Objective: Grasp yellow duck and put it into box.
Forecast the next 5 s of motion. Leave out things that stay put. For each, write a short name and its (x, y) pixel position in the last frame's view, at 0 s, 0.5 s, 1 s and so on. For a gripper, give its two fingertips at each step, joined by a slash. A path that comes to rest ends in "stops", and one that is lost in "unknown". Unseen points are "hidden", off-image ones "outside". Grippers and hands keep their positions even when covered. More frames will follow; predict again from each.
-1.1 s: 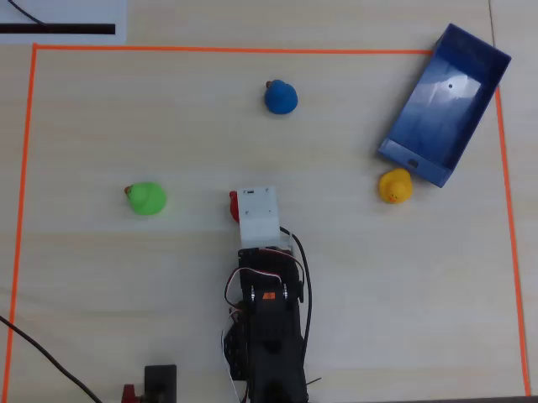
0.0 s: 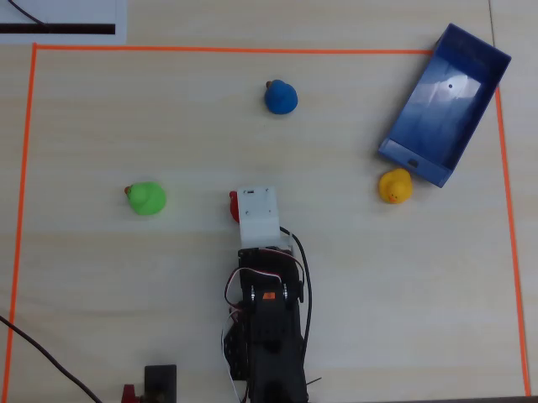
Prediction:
gripper: (265, 251)/(262, 251) (265, 251)/(262, 251) (265, 251)/(262, 251) (276, 228)/(276, 228) (409, 183)/(405, 176) (409, 231)/(391, 206) (396, 204)/(372, 181) (402, 206)/(379, 183) (410, 200)/(386, 176) (421, 197)/(418, 193) (426, 263)/(423, 259)

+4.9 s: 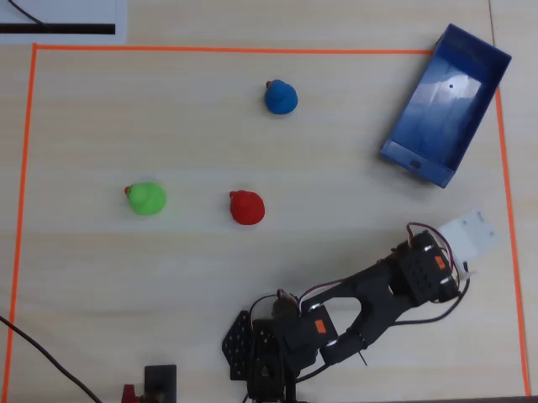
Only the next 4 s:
yellow rubber duck: hidden (456, 135) (445, 129) (431, 119) (426, 106) stops
gripper: (418, 266)/(415, 262) (451, 158)/(449, 153) (445, 133)/(443, 129) (443, 123)/(439, 117) (459, 108)/(453, 94) (342, 133)/(342, 133) (275, 226)/(275, 226) (268, 248)/(268, 248) (266, 252)/(266, 252)

